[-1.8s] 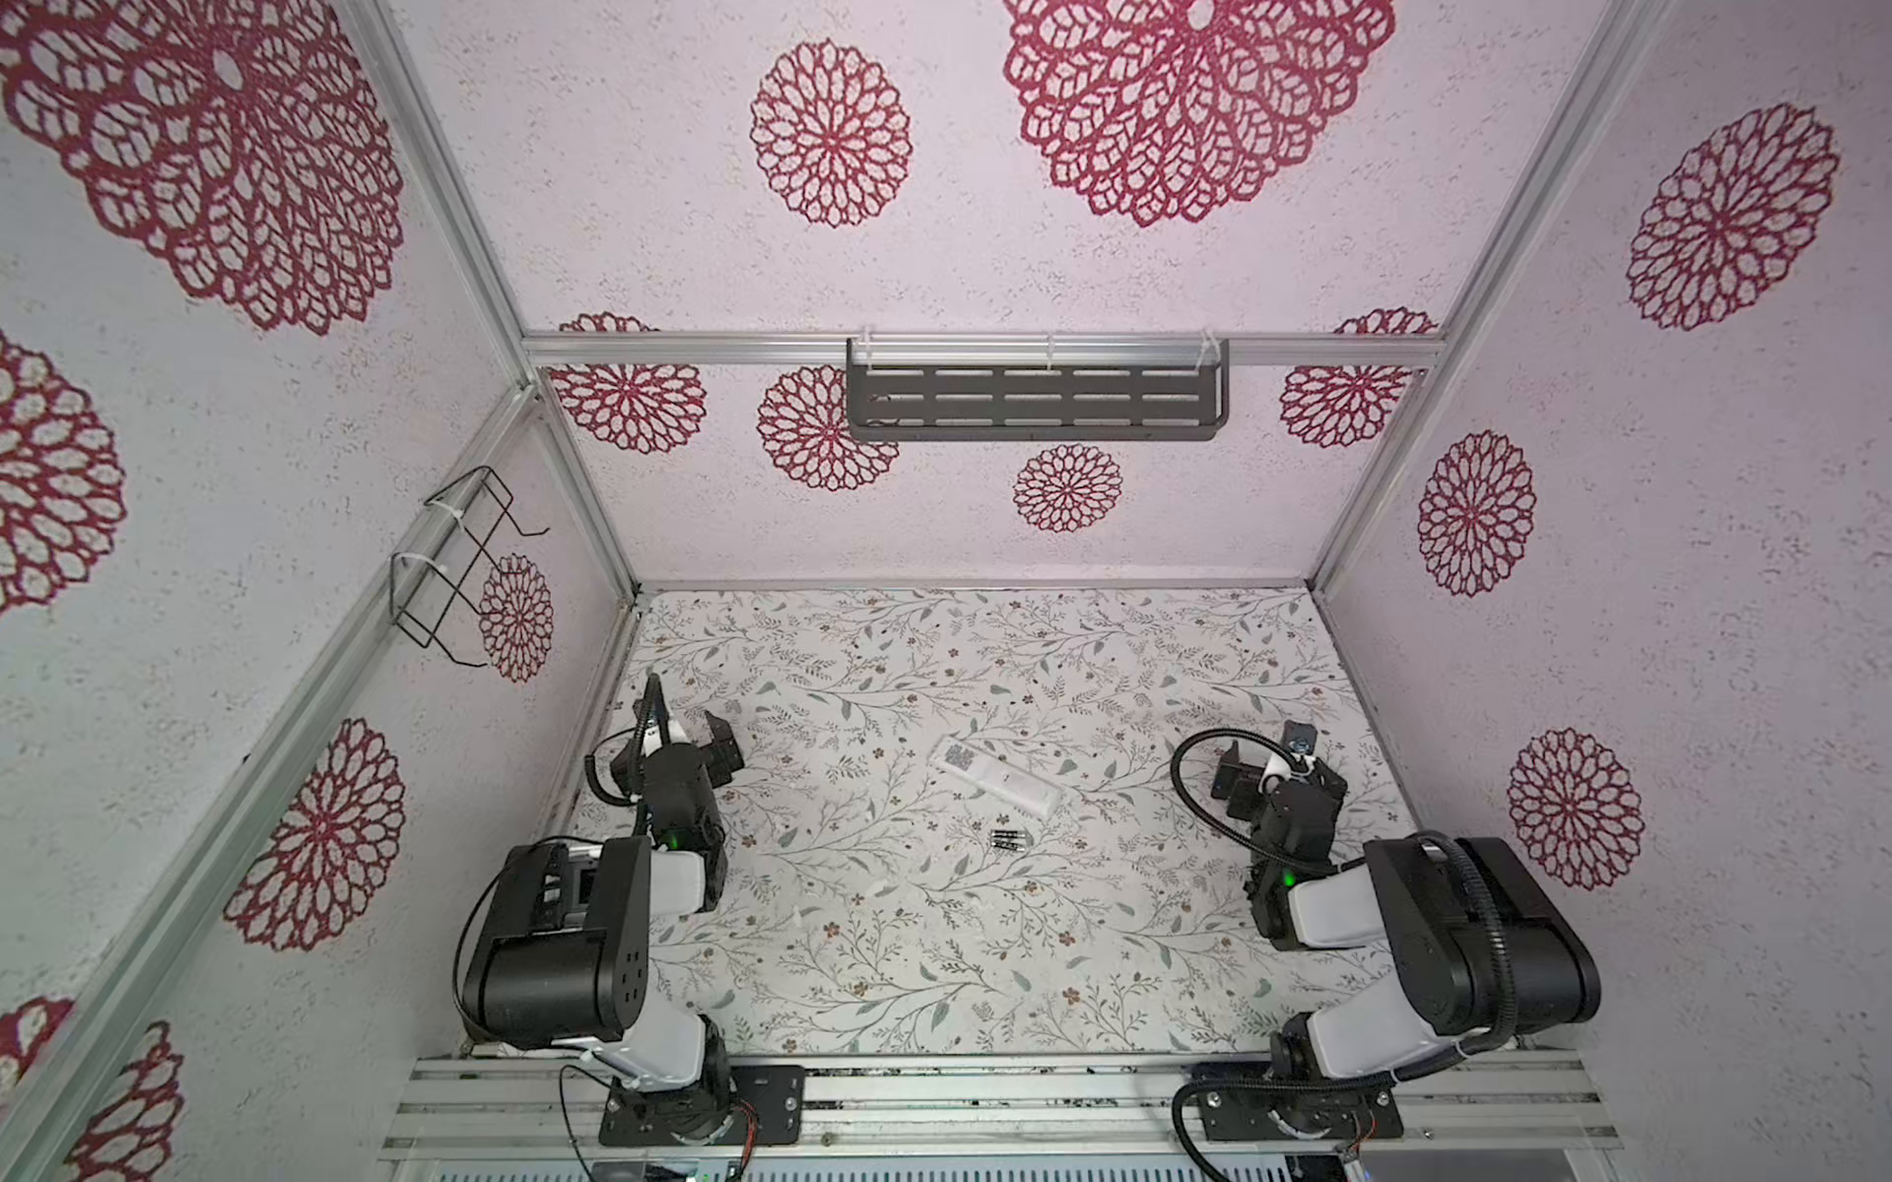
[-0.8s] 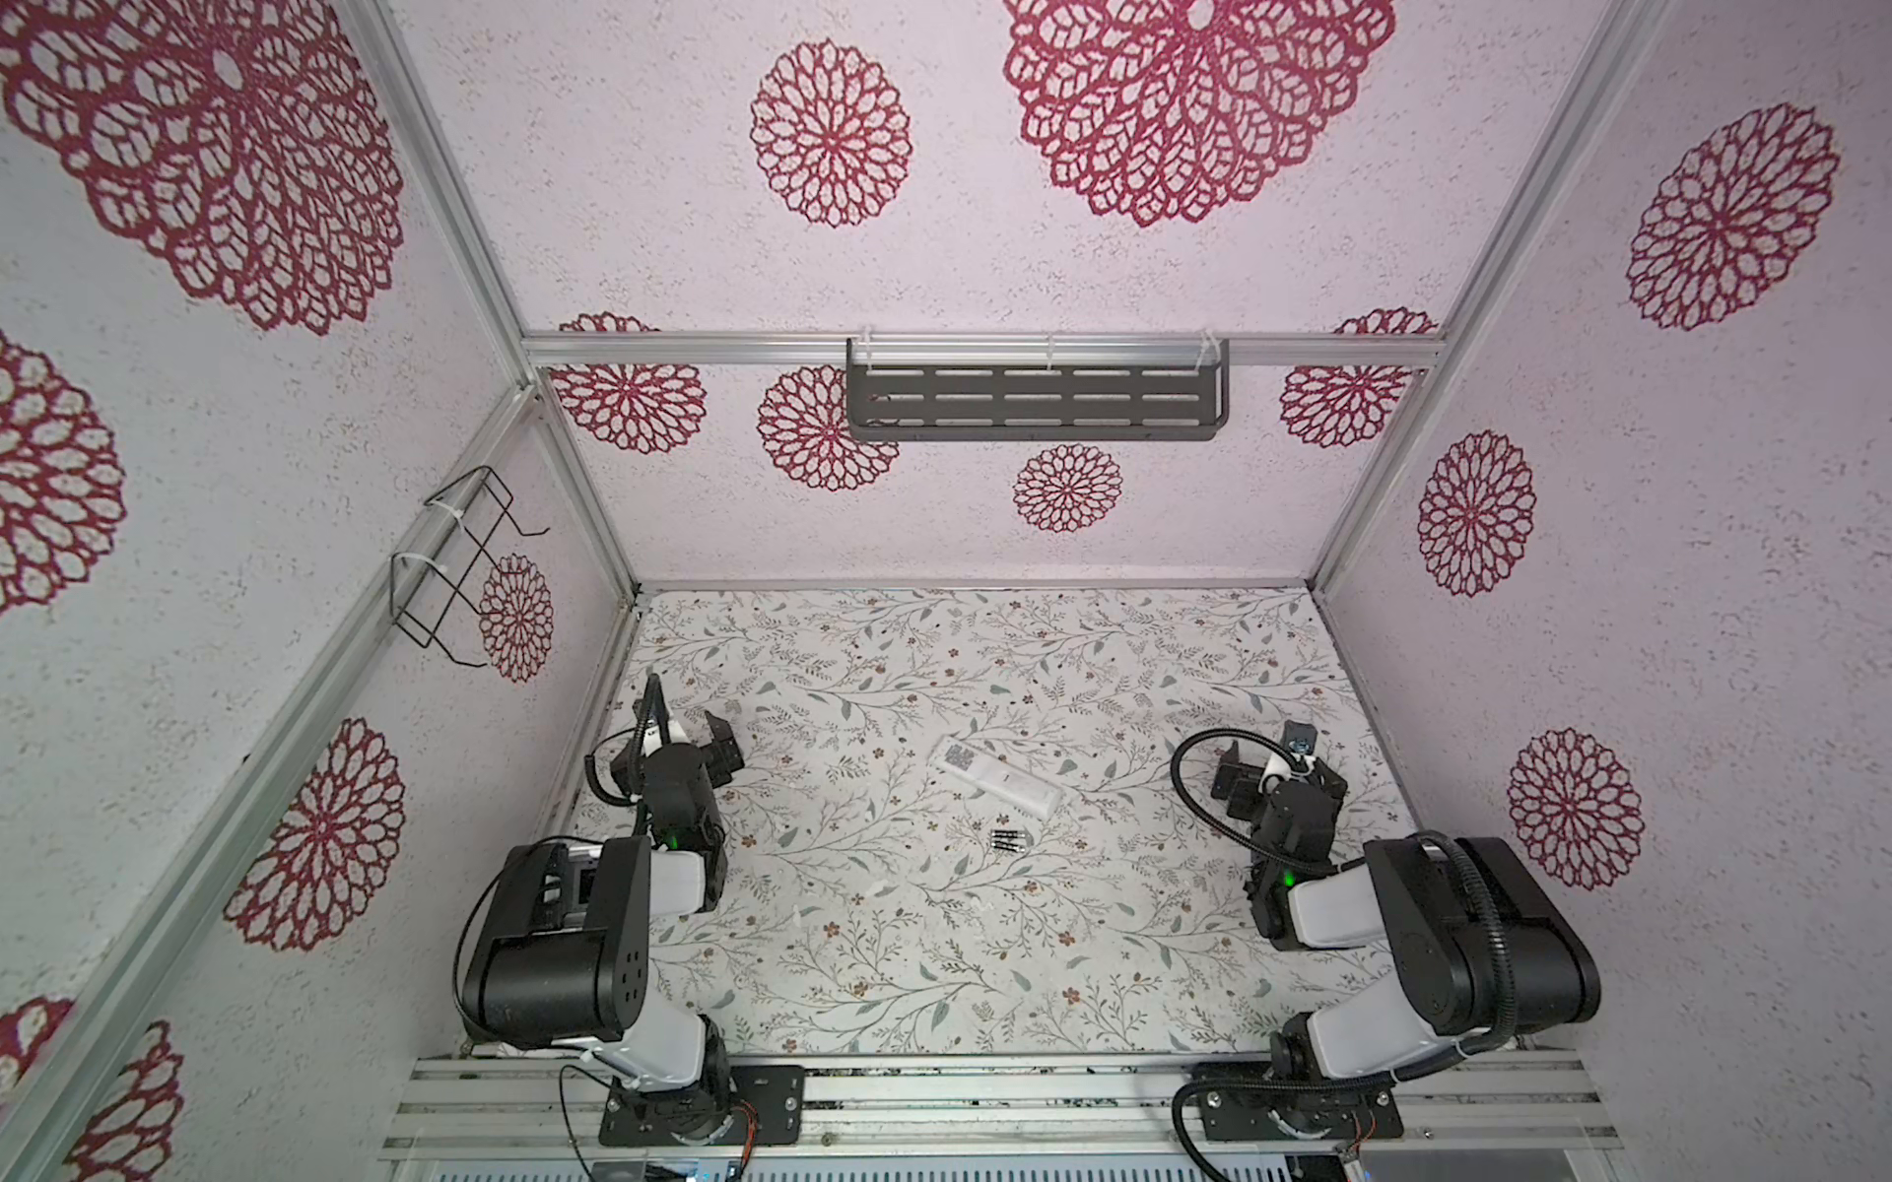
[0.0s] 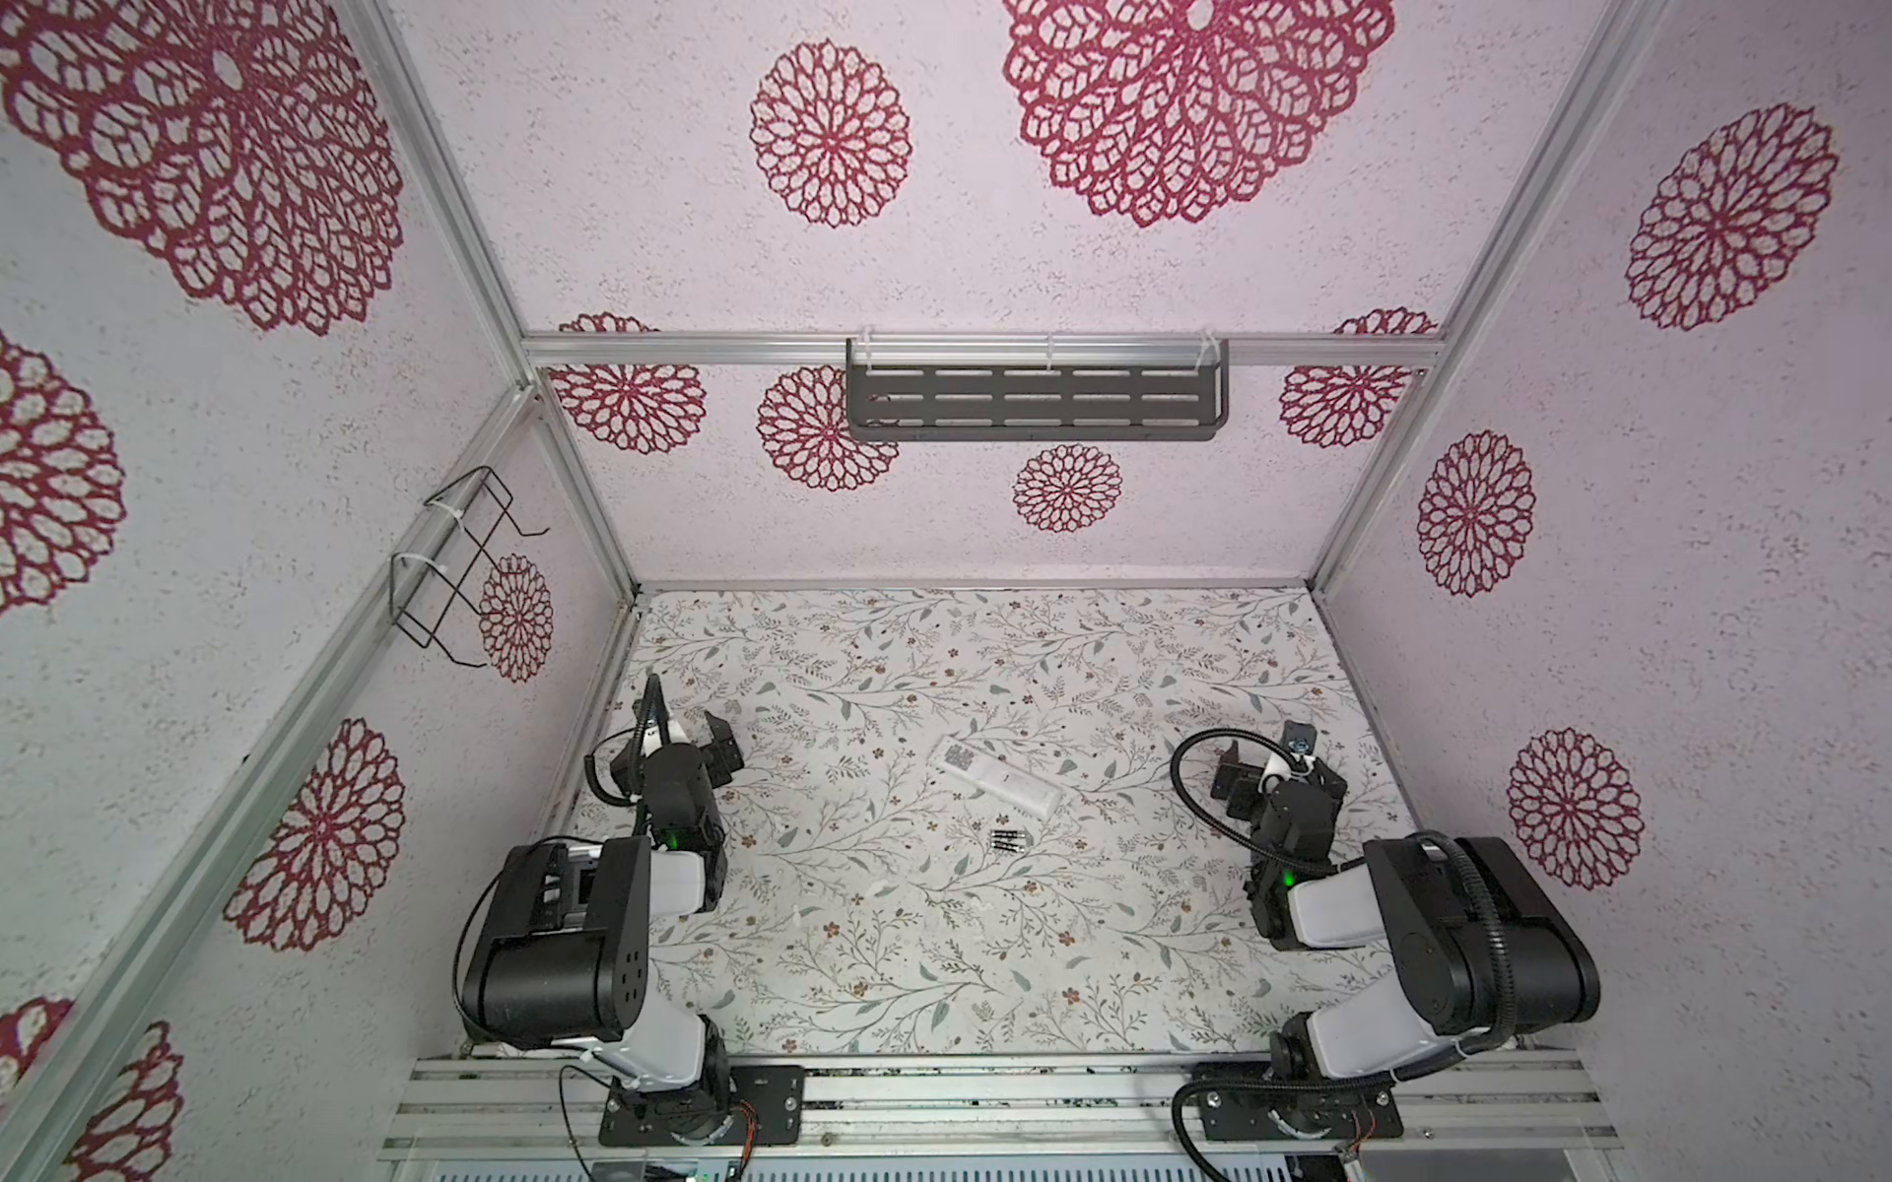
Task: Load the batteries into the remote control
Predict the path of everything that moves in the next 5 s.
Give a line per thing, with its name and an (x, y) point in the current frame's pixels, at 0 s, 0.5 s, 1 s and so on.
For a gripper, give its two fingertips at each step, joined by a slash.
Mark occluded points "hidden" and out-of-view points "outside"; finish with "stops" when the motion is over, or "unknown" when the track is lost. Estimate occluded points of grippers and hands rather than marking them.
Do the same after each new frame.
robot's left gripper: (632, 744)/(705, 717) (632, 744)/(705, 717) (632, 744)/(705, 717) (631, 744)/(705, 717) (632, 744)/(705, 717) (635, 744)/(709, 718) (676, 685)/(752, 668) (727, 678)/(803, 657) (745, 718)/(823, 696) (738, 742)/(817, 721) (747, 751)/(824, 729)
robot's right gripper: (1236, 746)/(1313, 762) (1236, 746)/(1313, 762) (1236, 746)/(1313, 762) (1236, 746)/(1313, 762) (1236, 746)/(1313, 762) (1236, 746)/(1313, 762) (1230, 748)/(1307, 762) (1157, 704)/(1229, 698) (1032, 792)/(1080, 758) (1018, 815)/(1055, 779) (1022, 809)/(1051, 778)

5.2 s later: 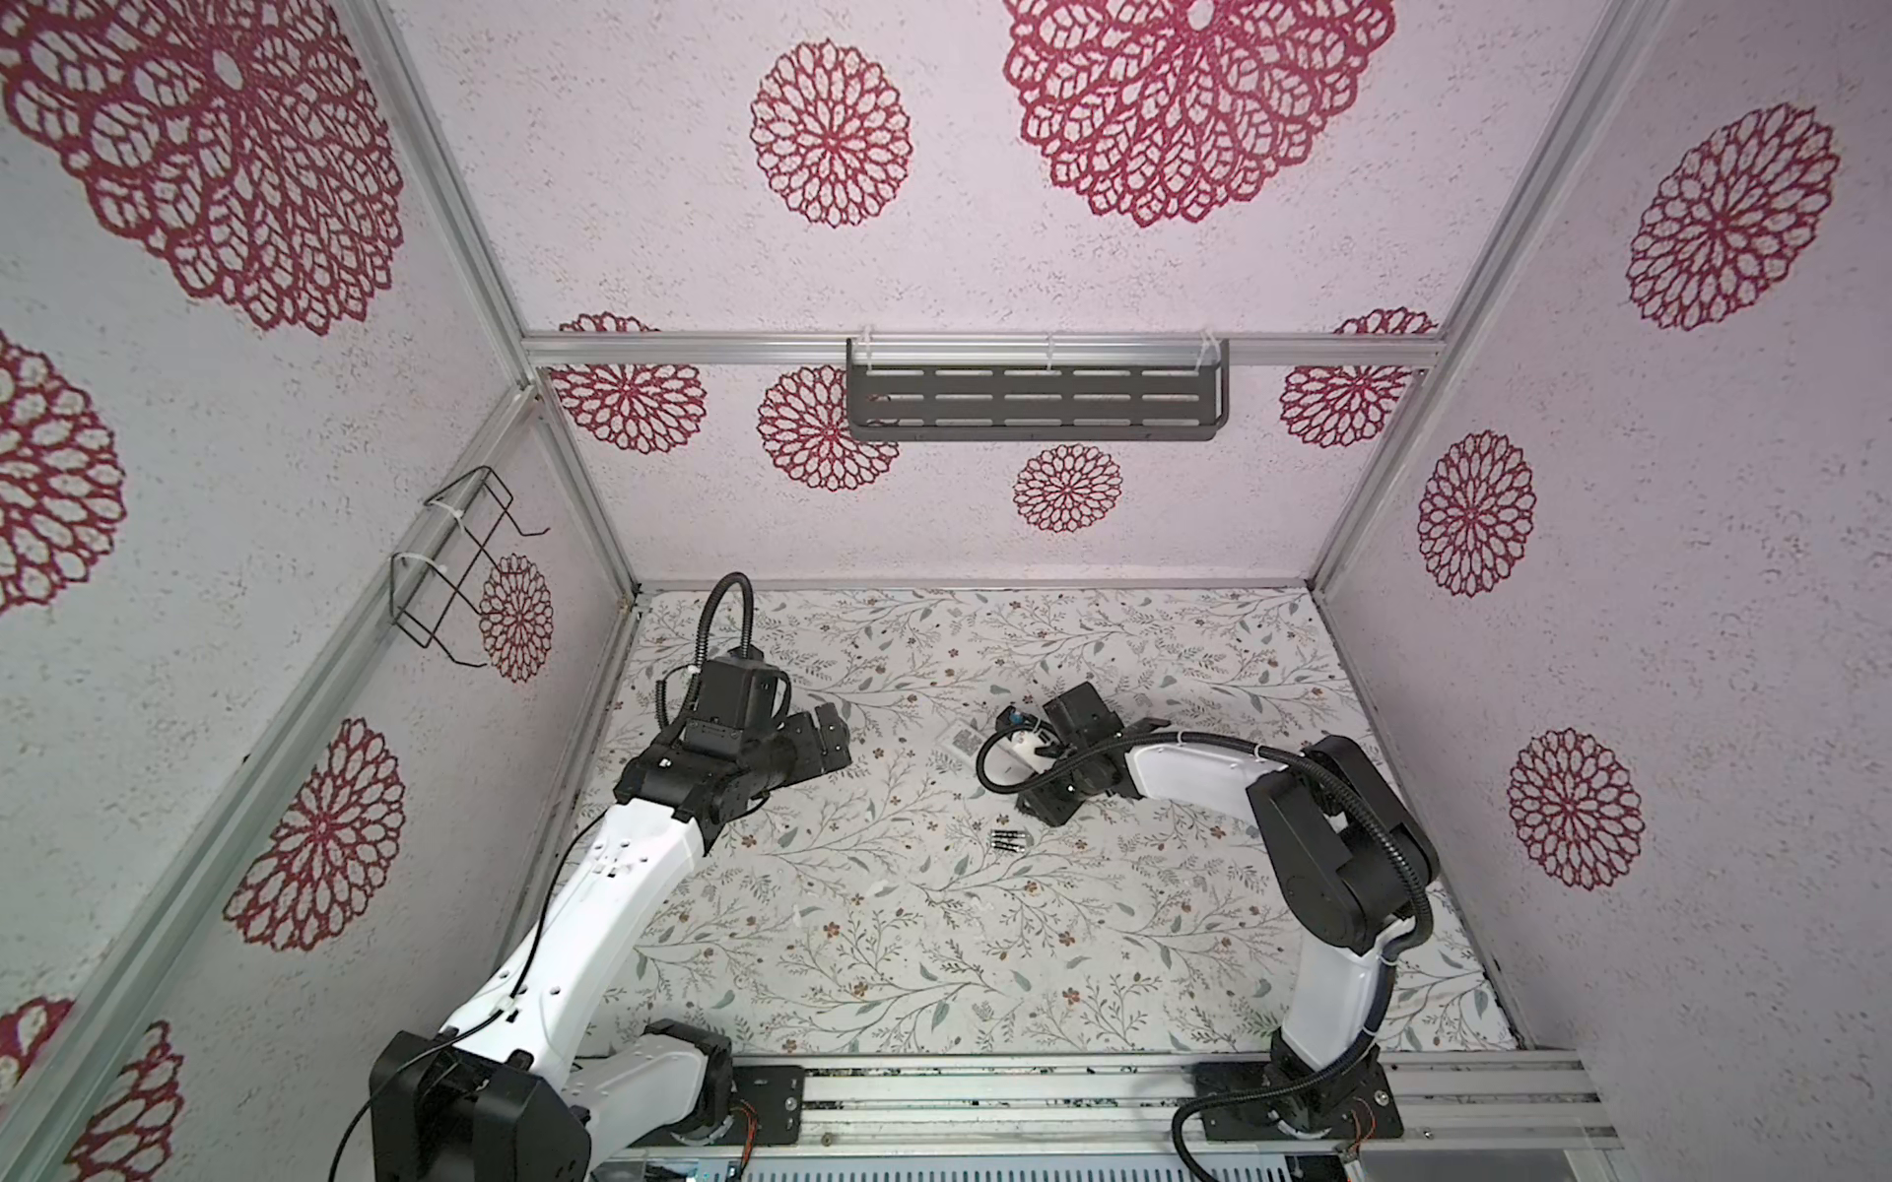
white remote control: (999, 768) (977, 729) (948, 721) (940, 718) (925, 723) (903, 736) (887, 741) stops
robot's left gripper: (774, 757)/(846, 732) (837, 754)/(894, 722) (885, 714)/(930, 687) (912, 689)/(926, 680) (910, 691)/(919, 686) (877, 711)/(887, 707) (861, 718)/(871, 715) stops
robot's right gripper: (1022, 807)/(1042, 785) (1006, 780)/(1029, 758) (972, 779)/(993, 751) (960, 774)/(983, 745) (950, 777)/(987, 735) (947, 711)/(997, 719) (915, 736)/(959, 760) (895, 736)/(935, 761) stops

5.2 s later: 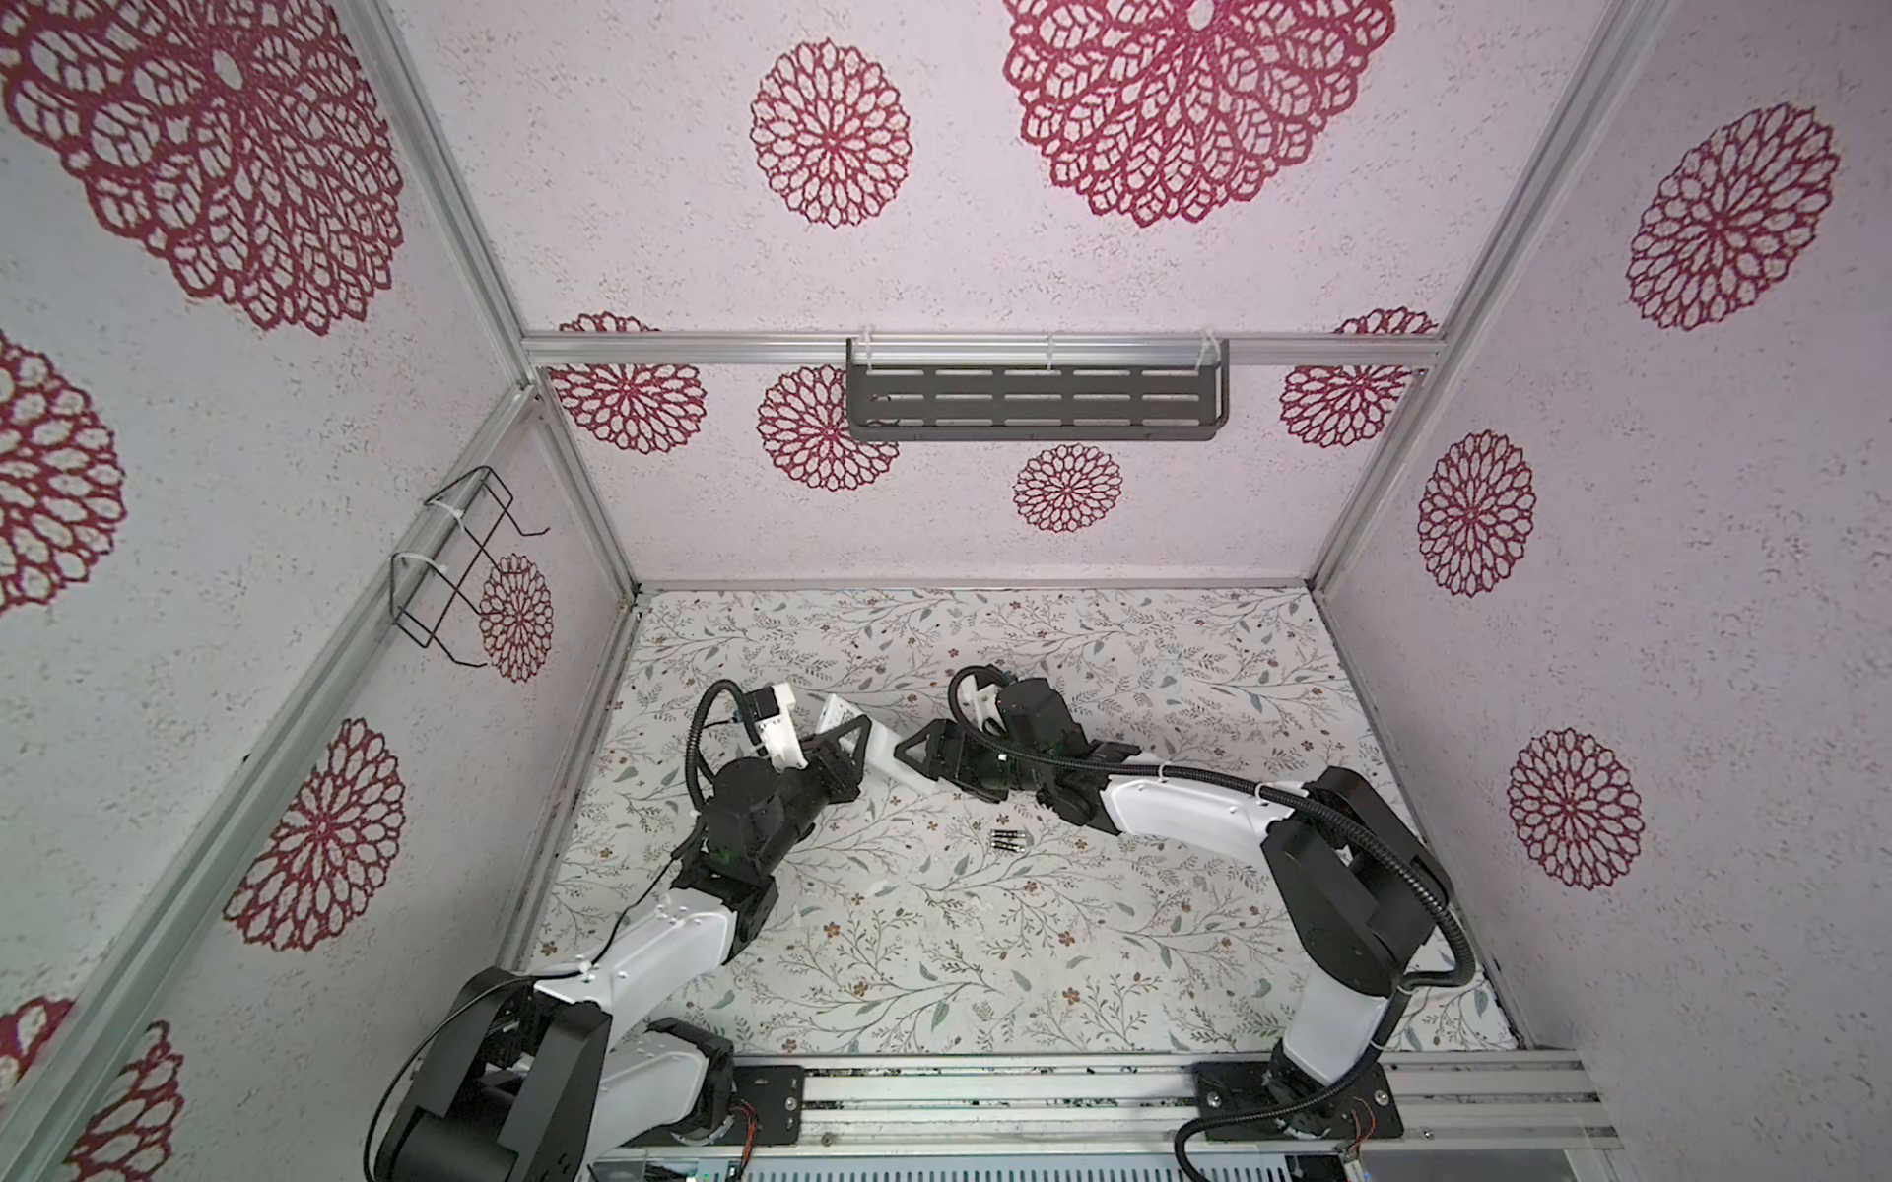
robot's right gripper: (899, 750)/(941, 768) (905, 751)/(948, 768) (909, 750)/(952, 767) (910, 748)/(954, 764) (908, 745)/(955, 760) (920, 728)/(970, 719) (951, 793)/(989, 740) (912, 791)/(946, 740) (905, 785)/(935, 743) (902, 782)/(927, 746) (895, 776)/(915, 748)

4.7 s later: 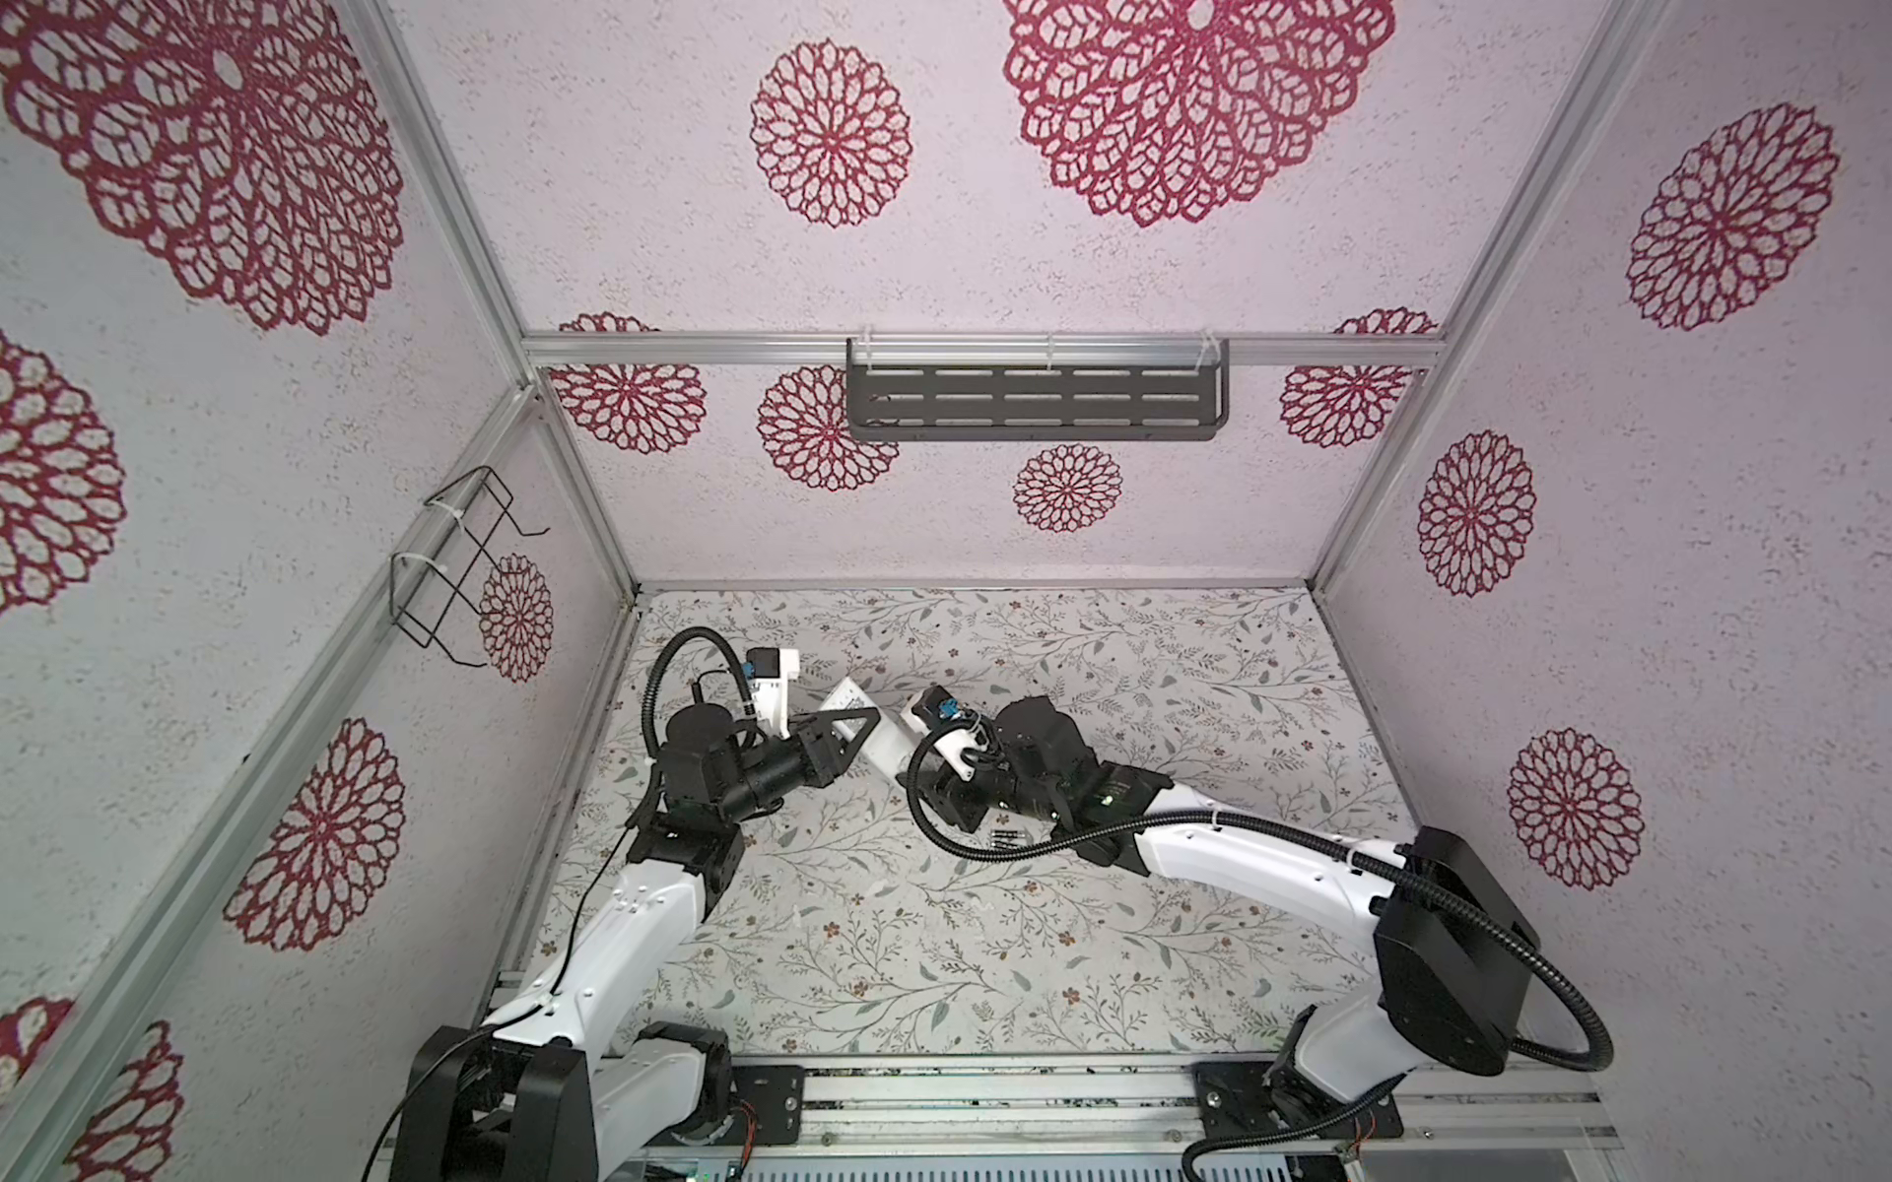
robot's right gripper: (898, 780)/(922, 747) (895, 773)/(913, 748) (893, 771)/(906, 752) (893, 770)/(905, 753) (893, 770)/(905, 753) (894, 762)/(905, 744) (938, 734)/(952, 719) (1048, 729)/(1064, 724) (1069, 763)/(1086, 761) stops

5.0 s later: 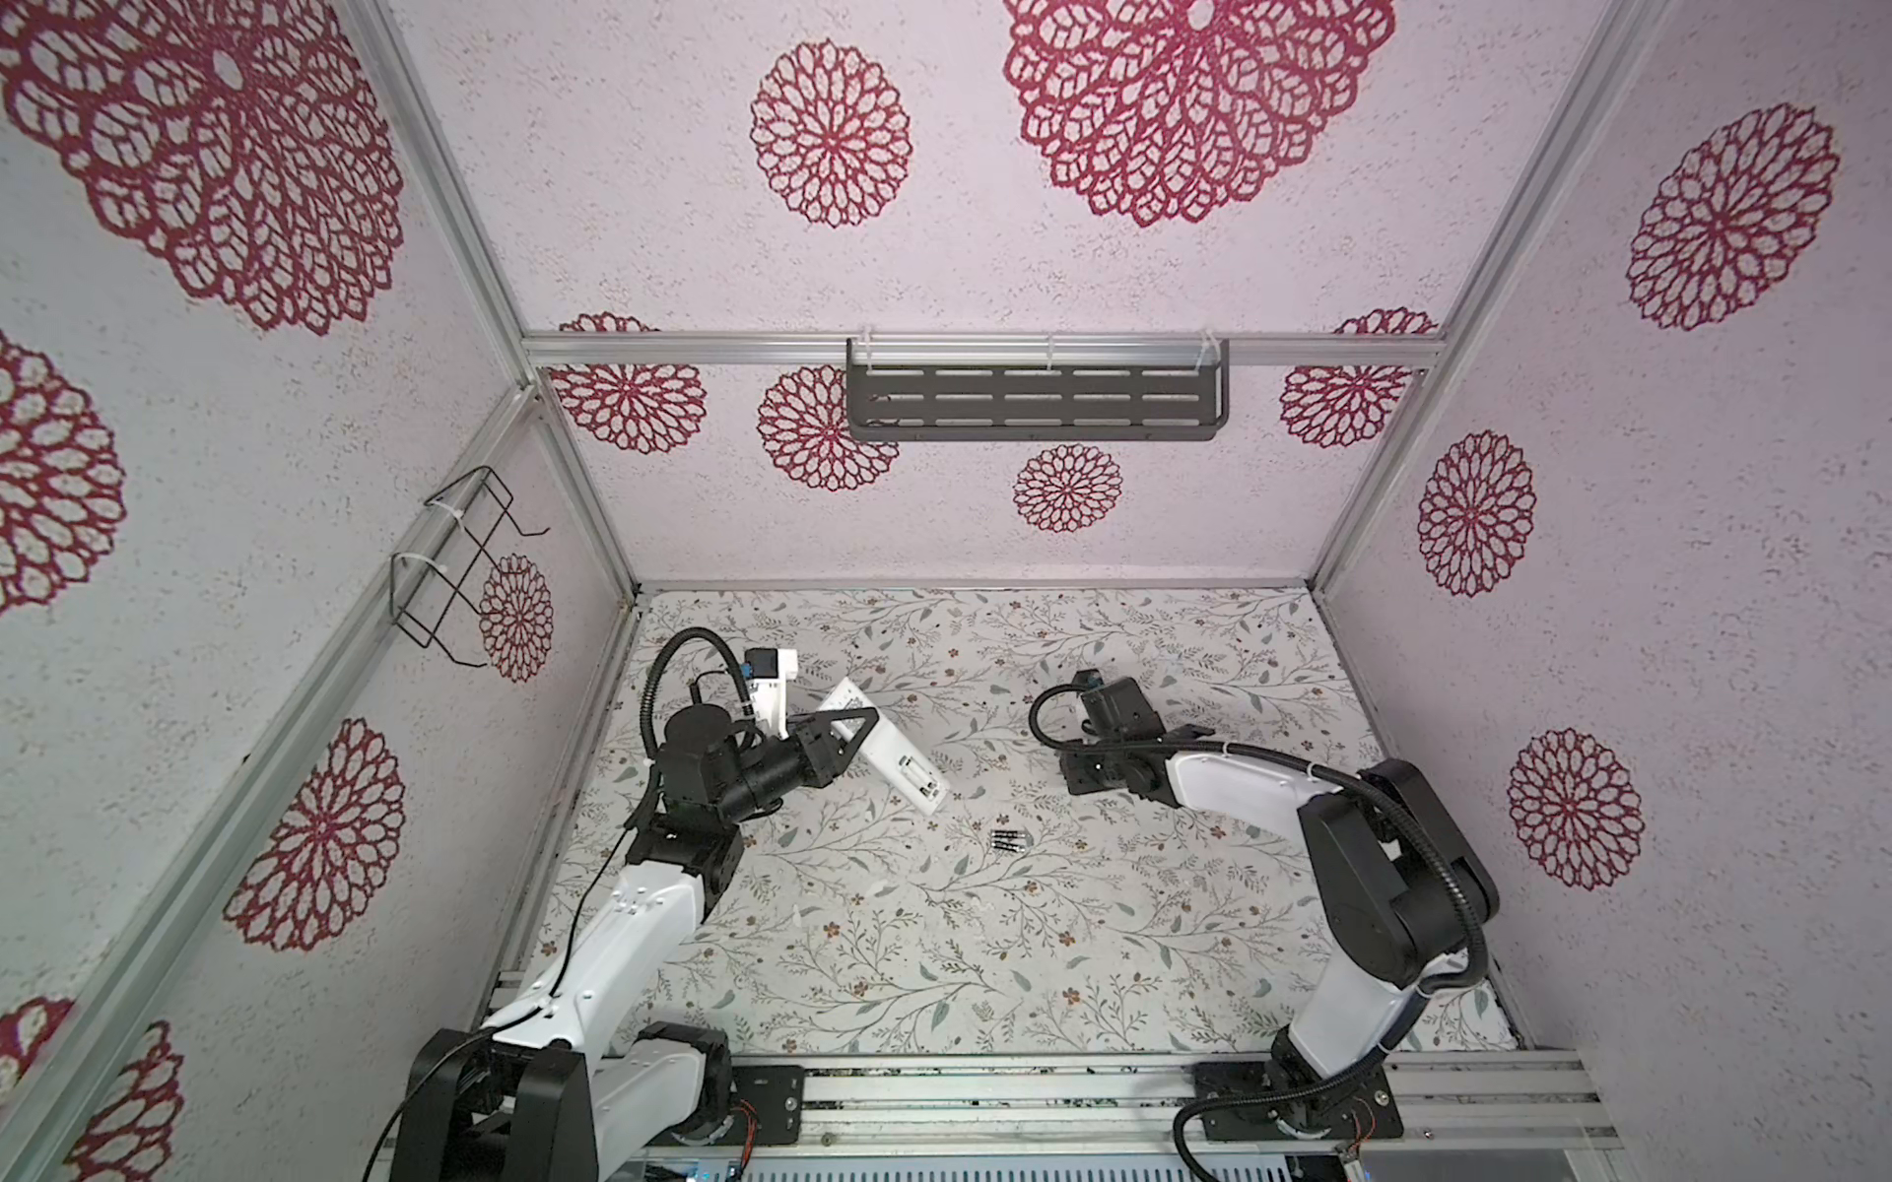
robot's right gripper: (1063, 765)/(1092, 760) (1027, 809)/(1051, 793) (1013, 850)/(1035, 831) (1022, 845)/(1045, 830) (1036, 845)/(1060, 832) (1030, 838)/(1054, 826) (1029, 836)/(1054, 824) (1030, 836)/(1054, 824) (1025, 852)/(1046, 835) (1016, 864)/(1036, 845) (1009, 862)/(1028, 843)

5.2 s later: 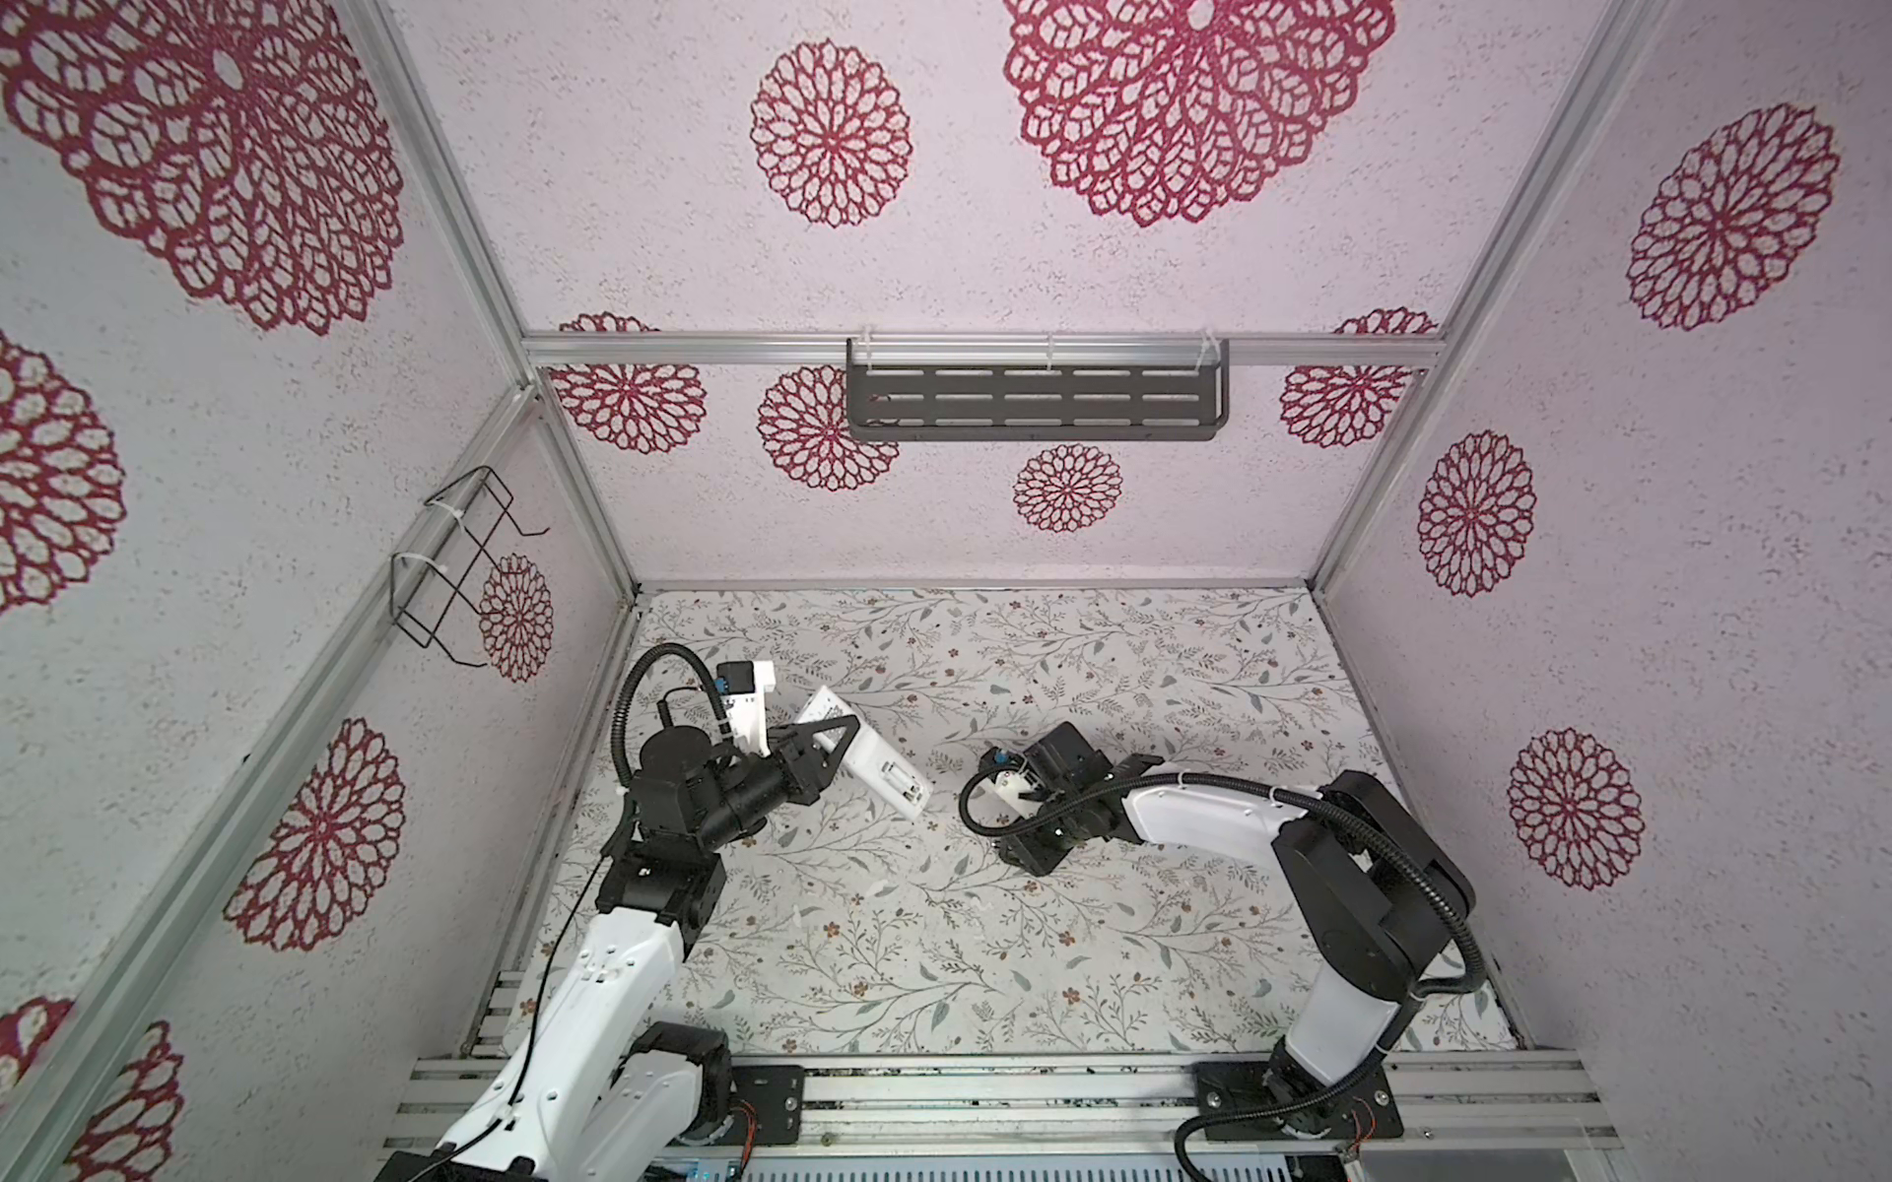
white remote control: (869, 754) (863, 750) (857, 746) (844, 722) (844, 716) (869, 754) (846, 780) stops
robot's left gripper: (848, 722)/(857, 722) (848, 722)/(857, 722) (845, 722)/(855, 722) (806, 687)/(816, 685) (821, 678)/(830, 677) (853, 722)/(863, 721) (826, 748)/(837, 746) stops
robot's right gripper: (1004, 858)/(1023, 839) (996, 870)/(1013, 851) (995, 866)/(1014, 847) (1033, 750)/(1056, 739) (1029, 776)/(1052, 765) (1017, 817)/(1040, 804) (1008, 819)/(1032, 809) (1002, 854)/(1025, 840) (1006, 866)/(1026, 851) stops

